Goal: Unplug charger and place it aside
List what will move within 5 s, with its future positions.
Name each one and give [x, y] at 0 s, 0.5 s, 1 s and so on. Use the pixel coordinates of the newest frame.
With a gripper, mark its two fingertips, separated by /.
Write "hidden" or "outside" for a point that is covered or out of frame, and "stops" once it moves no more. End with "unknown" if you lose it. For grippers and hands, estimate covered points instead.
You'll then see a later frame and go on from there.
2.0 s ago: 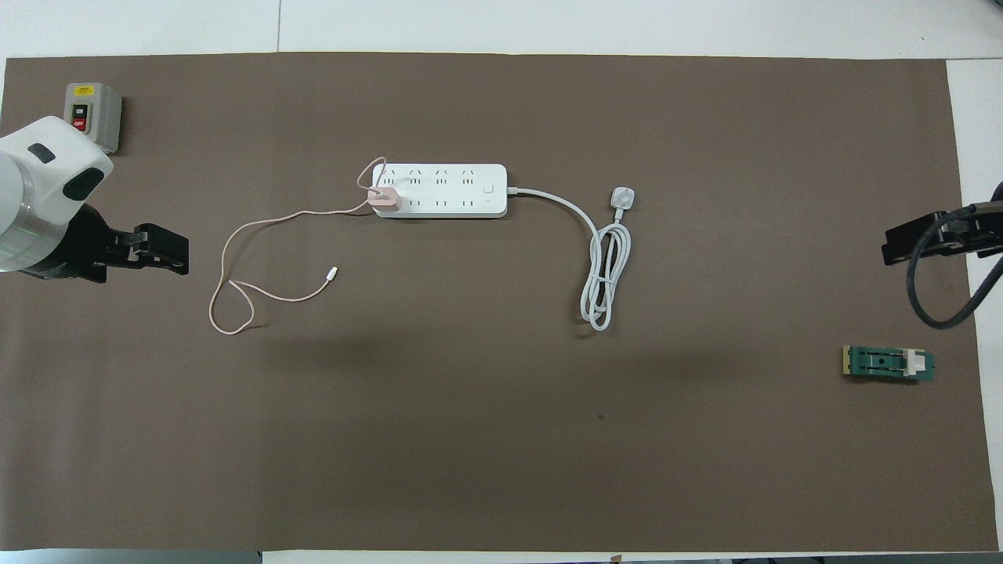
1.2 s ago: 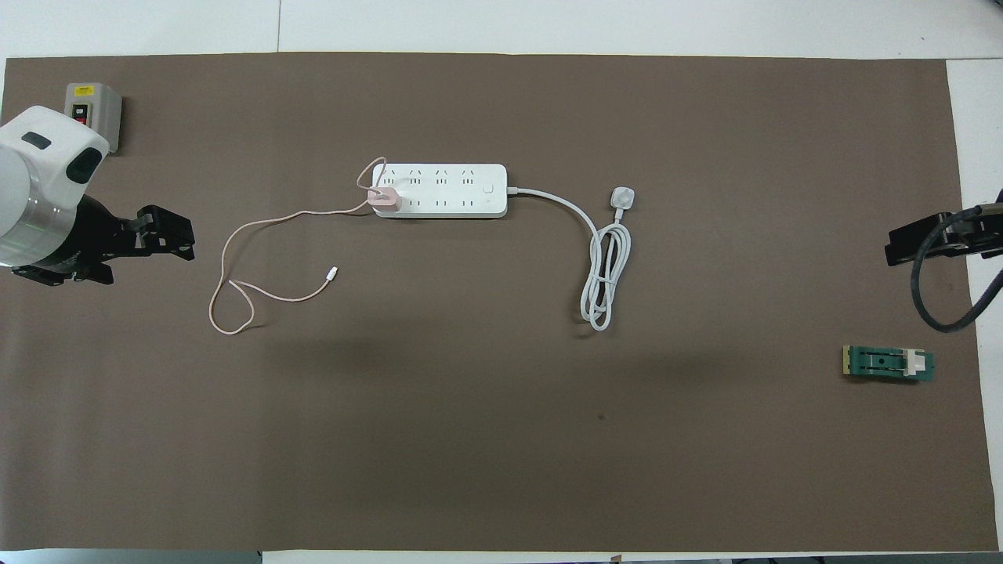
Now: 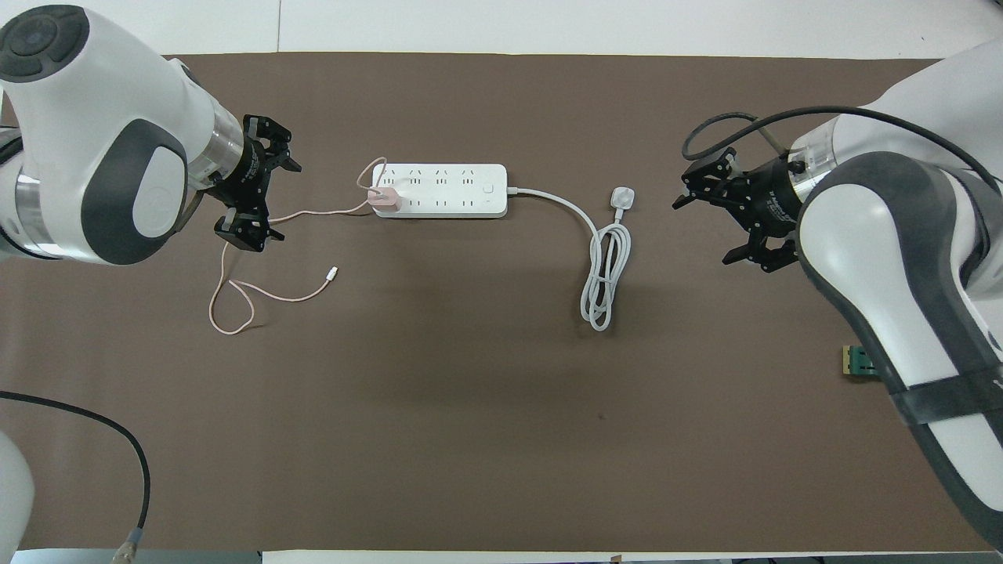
pink charger with cable: [386, 197] [386, 197] [386, 197] [386, 197] hidden hidden hidden [386, 197] [386, 197] [386, 197] [367, 177]
robot's left gripper: [286, 174]/[268, 238] [350, 168]/[347, 227] [377, 183]/[377, 238] [378, 184]/[382, 239] [382, 184]/[387, 238] [382, 184]/[386, 238] [382, 183]/[387, 237] [382, 183]/[387, 236] [383, 191]/[385, 210] [383, 191]/[385, 209] [361, 162]/[361, 183]
robot's right gripper: [739, 255]/[691, 207] [590, 239]/[572, 176] [510, 219]/[509, 162] [493, 224]/[489, 173] [487, 215]/[482, 164] stops

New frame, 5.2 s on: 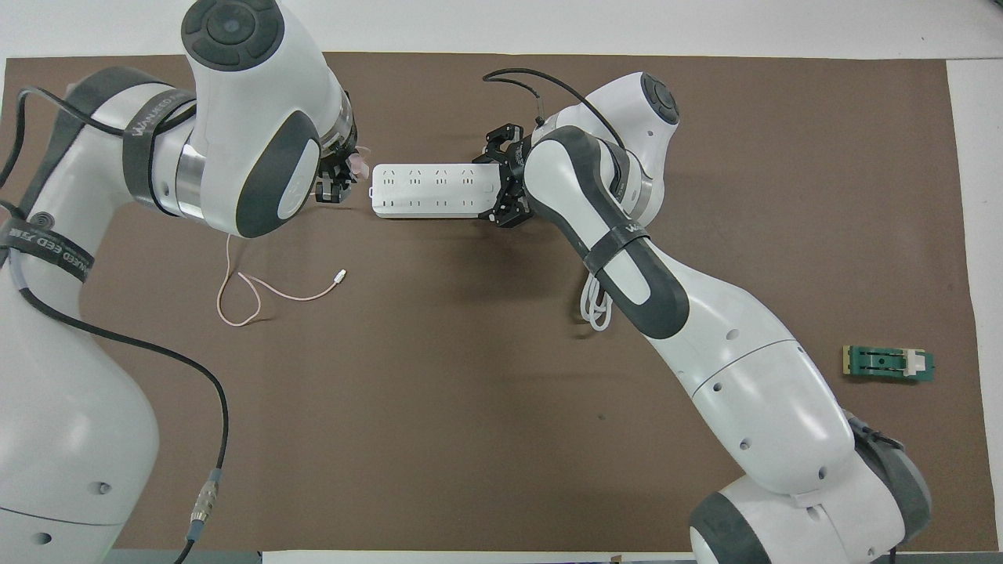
pink charger with cable: [354, 163] [337, 183] [253, 194] [203, 226] [189, 246] [177, 264] stops
robot's left gripper: [349, 156]/[347, 177] [339, 172]/[327, 190] [269, 191]/[249, 201] [217, 224]/[196, 225] [173, 240]/[151, 241] [185, 240]/[129, 242] [196, 218]/[135, 232] [139, 243]/[61, 258] [130, 236]/[50, 255] [124, 244]/[42, 265] [136, 261]/[54, 272]
robot's right gripper: [482, 214]/[477, 166] [478, 215]/[472, 165] [493, 199]/[487, 146] [587, 198]/[568, 142] [722, 205]/[674, 157] [838, 205]/[768, 179] [946, 180]/[864, 183] outside/[945, 239] outside/[928, 248] outside/[916, 253] outside/[914, 258]

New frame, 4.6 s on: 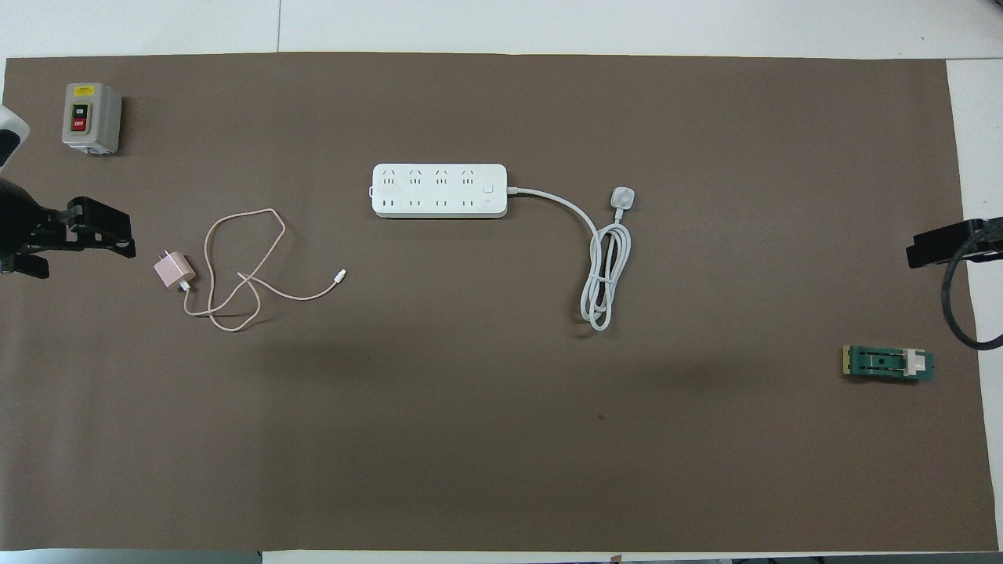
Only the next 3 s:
robot's left gripper: [126, 249]/[44, 269] [140, 264]/[59, 274] [150, 249]/[69, 257] [150, 247]/[70, 255] [154, 248]/[73, 255] stops

